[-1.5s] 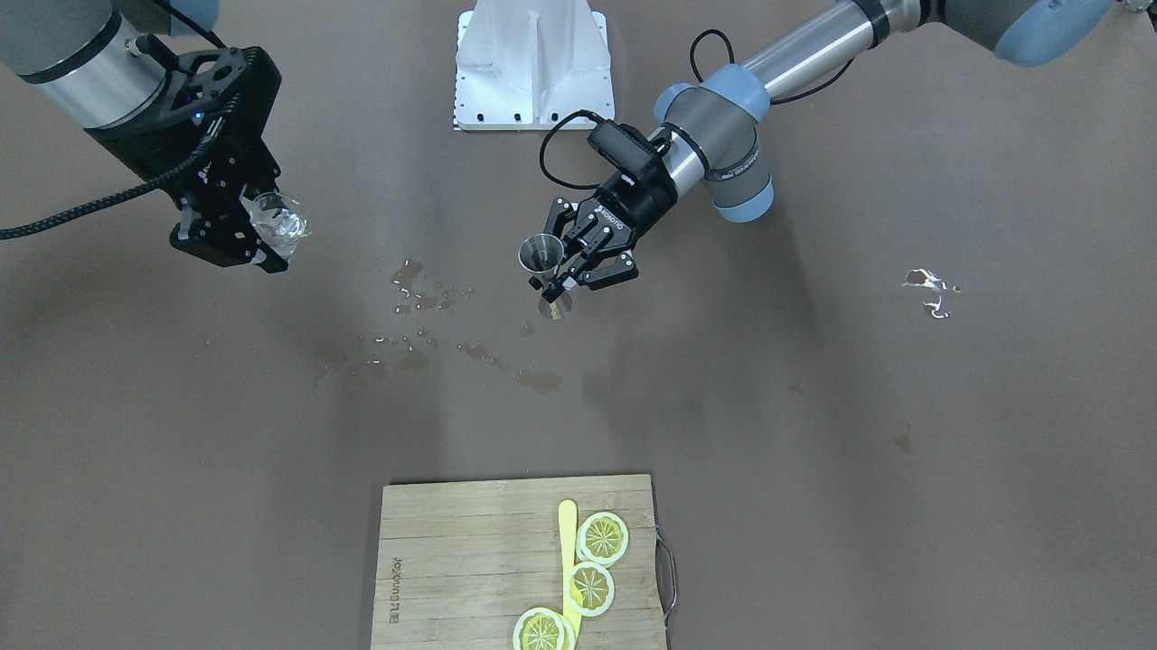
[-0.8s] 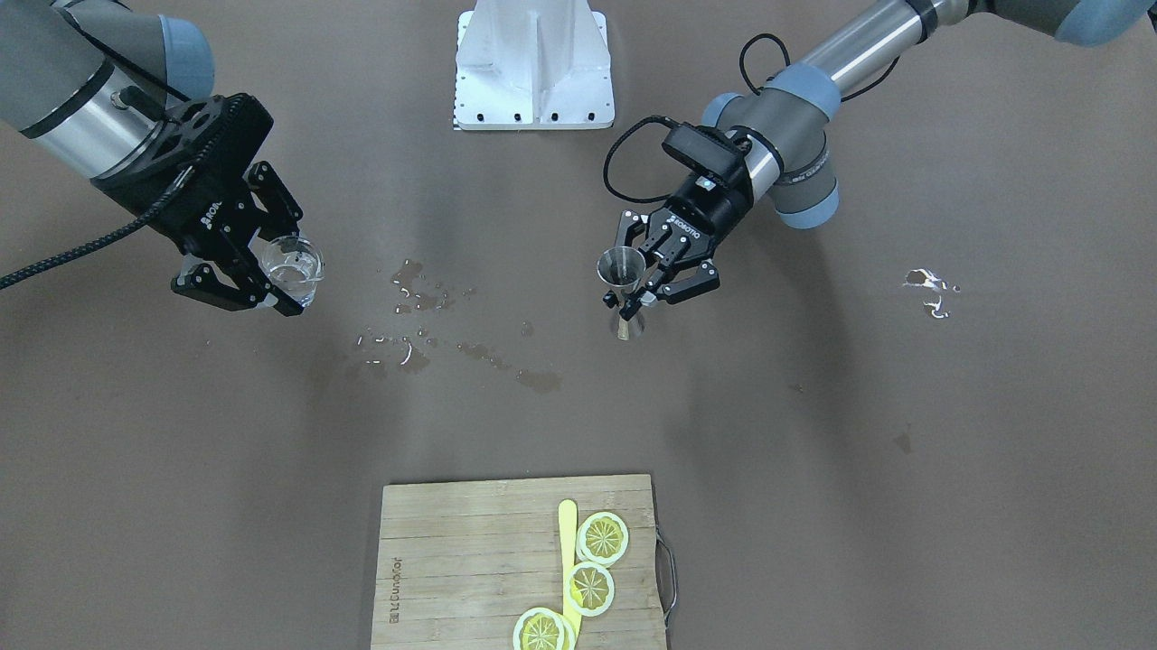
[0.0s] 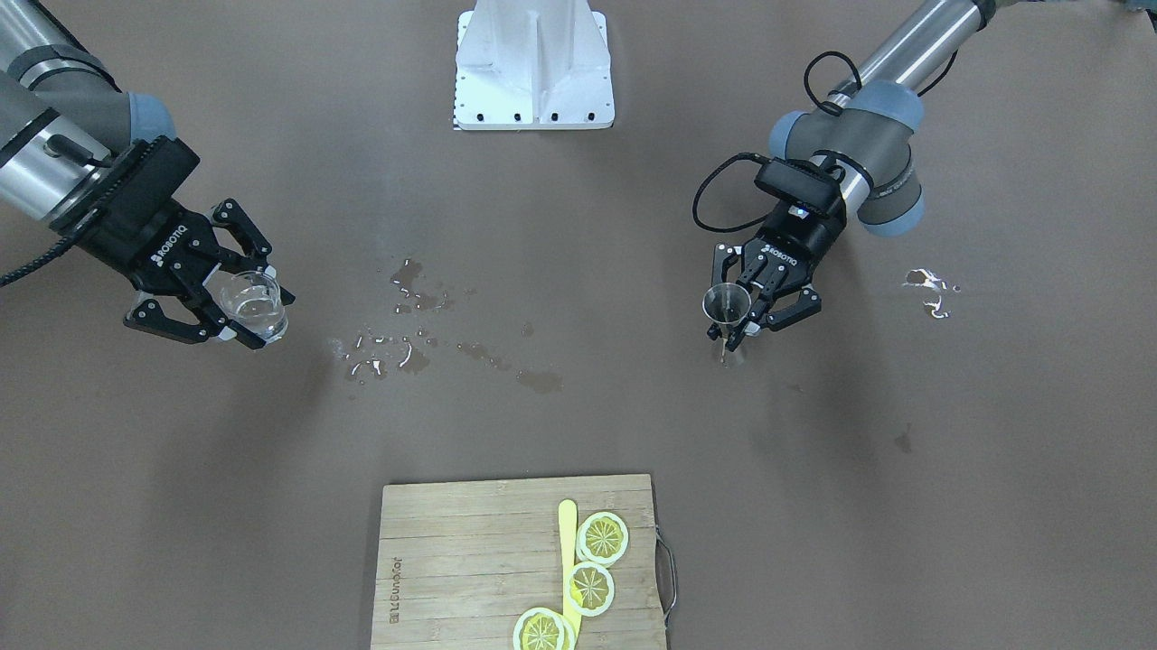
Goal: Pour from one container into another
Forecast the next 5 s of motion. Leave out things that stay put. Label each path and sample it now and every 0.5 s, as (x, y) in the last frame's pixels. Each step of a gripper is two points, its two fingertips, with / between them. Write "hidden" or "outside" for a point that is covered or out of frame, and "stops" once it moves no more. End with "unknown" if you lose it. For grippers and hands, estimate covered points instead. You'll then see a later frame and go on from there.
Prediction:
small clear glass cup: (253, 307) (228, 321) (202, 335) (177, 349) (213, 356) (239, 352) (251, 353) (258, 357) (265, 361) (270, 364) (274, 366)
steel double-cone jigger: (727, 318) (768, 321) (809, 325) (851, 328) (847, 353) (878, 368) (892, 370) (897, 367) stops
robot's left gripper: (727, 352)/(713, 342) (780, 332)/(764, 324) (831, 333)/(814, 325) (851, 356)/(834, 349) (845, 385)/(827, 379) (874, 400)/(856, 396) (900, 397)/(883, 396) (917, 397)/(901, 399) (907, 390)/(893, 392) stops
robot's right gripper: (288, 308)/(263, 346) (236, 326)/(211, 361) (209, 337)/(185, 372) (208, 345)/(187, 378) (240, 353)/(222, 386) (268, 344)/(254, 376) (274, 340)/(260, 371) (279, 345)/(267, 377) (286, 352)/(273, 384) (291, 355)/(278, 387) (297, 361)/(284, 392)

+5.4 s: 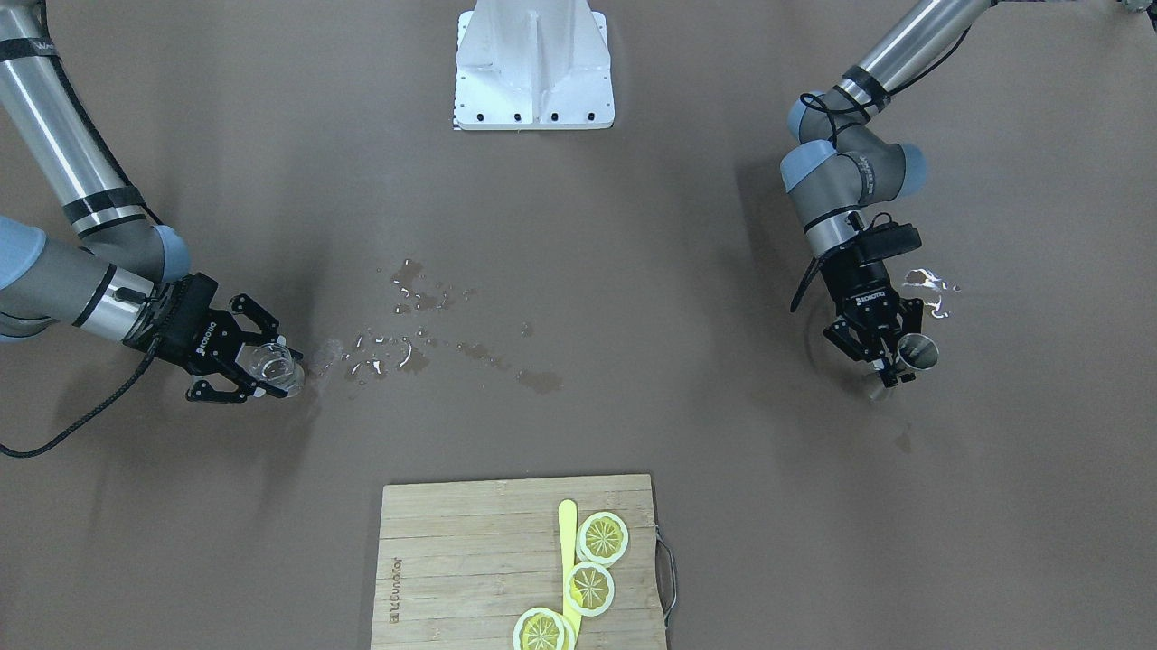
robot's left gripper: (908, 383)/(894, 387) (903, 382)/(890, 387) (905, 379)/(884, 386) (920, 364)/(864, 381) (923, 329)/(863, 344) (933, 281)/(868, 291) (961, 276)/(881, 283) (1078, 332)/(982, 326) outside/(1096, 338) outside/(1130, 299) outside
robot's right gripper: (298, 362)/(284, 394) (298, 358)/(283, 396) (298, 347)/(274, 403) (299, 343)/(273, 403) (296, 344)/(269, 405) (286, 345)/(257, 408) (263, 356)/(227, 423) (212, 390)/(157, 459) (160, 419)/(90, 476) (50, 446)/outside outside

